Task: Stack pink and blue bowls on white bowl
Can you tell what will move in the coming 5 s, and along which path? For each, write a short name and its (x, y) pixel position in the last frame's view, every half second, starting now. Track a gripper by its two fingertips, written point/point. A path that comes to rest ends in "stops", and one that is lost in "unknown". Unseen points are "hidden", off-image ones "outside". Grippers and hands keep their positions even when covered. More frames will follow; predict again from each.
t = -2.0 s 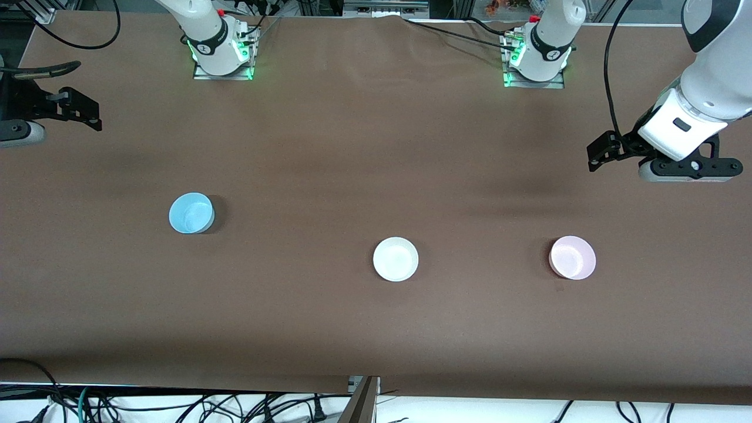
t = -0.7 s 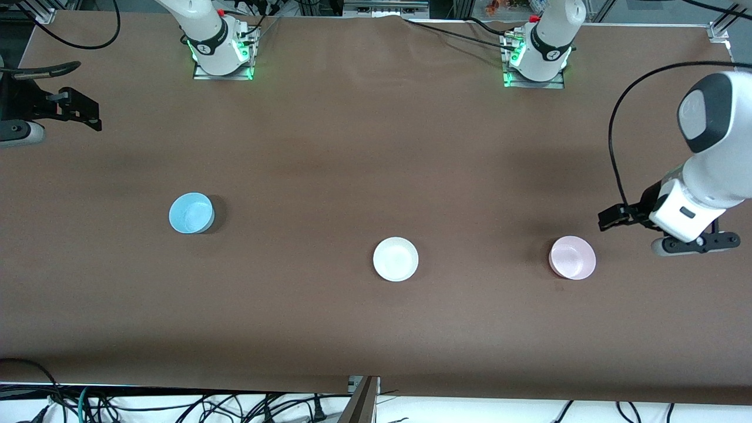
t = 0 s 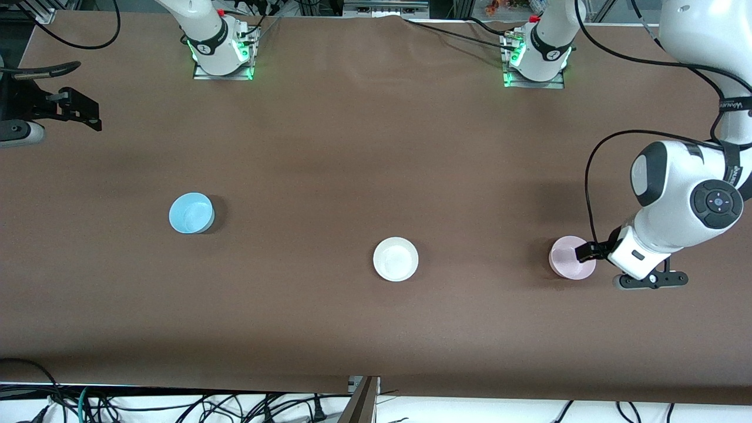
pink bowl: (572, 257) (572, 257) (572, 257) (572, 257) (572, 257) (572, 257) (572, 257) (572, 257) (570, 253) (564, 256) (532, 260)
robot's left gripper: (582, 259)/(619, 257) (594, 273)/(628, 268) (593, 274)/(627, 269) (587, 264)/(618, 261) (579, 254)/(609, 253) (587, 247)/(613, 247) (582, 249)/(605, 249) (584, 252)/(599, 252) (590, 254)/(591, 254) (586, 258)/(587, 258) (562, 263)/(562, 263)
robot's right gripper: (45, 133)/(98, 127) (49, 136)/(101, 130) (57, 149)/(106, 143) (82, 183)/(126, 177) (110, 208)/(147, 205) (134, 214)/(166, 213) (145, 211)/(174, 212) (149, 216)/(178, 216) (153, 219)/(179, 216) (162, 219)/(177, 217) (170, 218)/(171, 218)

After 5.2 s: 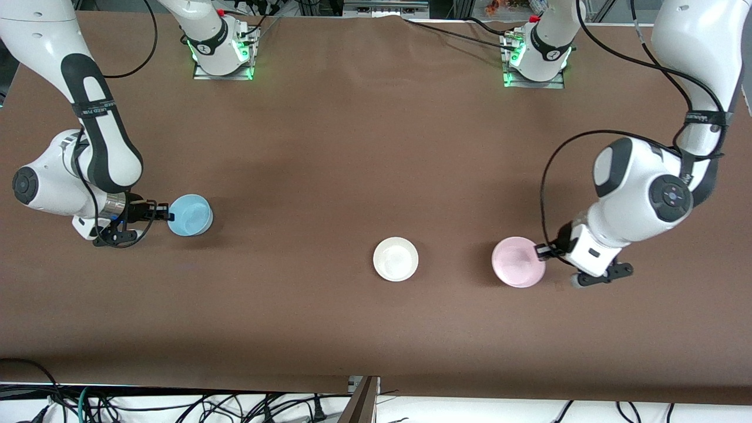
pink bowl: (518, 262) (460, 245) (414, 236) (404, 251) (399, 258) stops
blue bowl: (189, 215) (196, 213) (210, 212) (249, 215) (292, 219) (307, 224) (323, 228) (325, 228) (328, 229) stops
robot's left gripper: (540, 257)/(541, 257) (468, 231)/(469, 231) (432, 225)/(432, 225) (420, 238)/(421, 238) (417, 247)/(417, 246) stops
robot's right gripper: (170, 218)/(170, 218) (165, 214)/(166, 214) (190, 213)/(190, 213) (224, 212)/(224, 212) (272, 214)/(272, 215) (296, 221)/(296, 221) (302, 222)/(303, 222) (304, 222)/(304, 222) (307, 223)/(308, 223) stops

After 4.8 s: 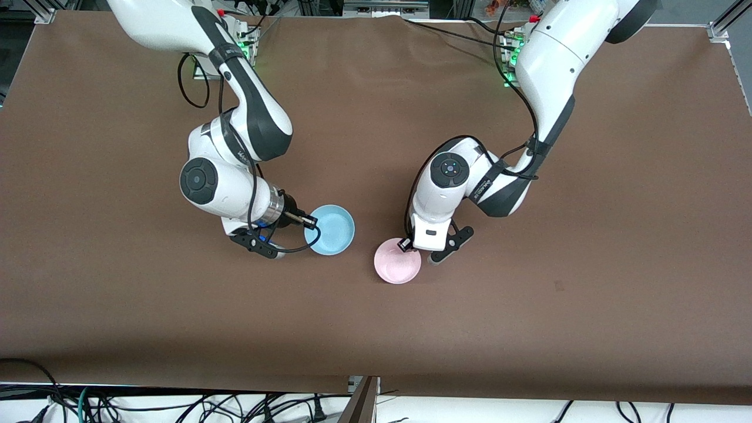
blue bowl: (330, 229) (336, 233) (345, 236) (369, 246) (390, 252) (402, 254) (402, 255) (399, 256) (395, 254) stops
robot's left gripper: (413, 248)/(413, 248) (410, 249)/(415, 246) (411, 262)/(423, 252) (438, 273)/(449, 262) (481, 279)/(494, 268) (500, 285)/(517, 272) (509, 278)/(528, 265) stops
robot's right gripper: (309, 222)/(310, 223) (316, 225)/(316, 225) (325, 228)/(325, 228) (348, 237)/(348, 237) (374, 243)/(374, 243) (385, 247)/(385, 247) (384, 248)/(385, 248) (381, 250)/(381, 250) (377, 250)/(378, 250) (372, 247)/(373, 247) (370, 246)/(372, 247)

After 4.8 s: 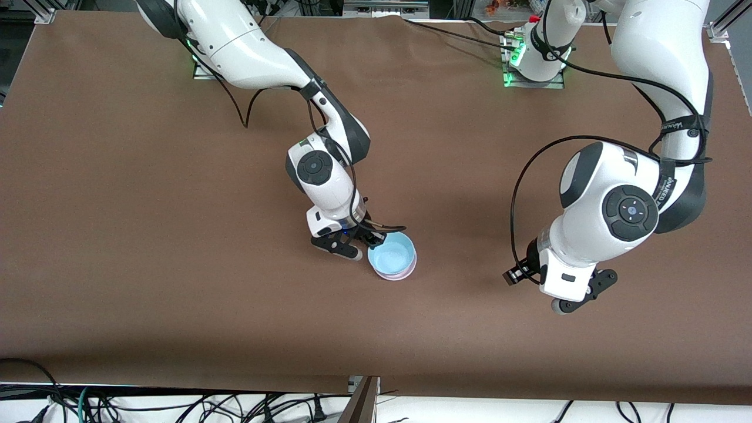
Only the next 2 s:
robot's left gripper: (509, 277)/(528, 265) (508, 278)/(530, 264) (506, 277)/(531, 264) (518, 274)/(545, 265) (576, 252)/(615, 249)
robot's right gripper: (371, 247)/(372, 247) (363, 243)/(377, 247) (298, 230)/(333, 237) (161, 202)/(202, 200) (67, 148)/(119, 151)

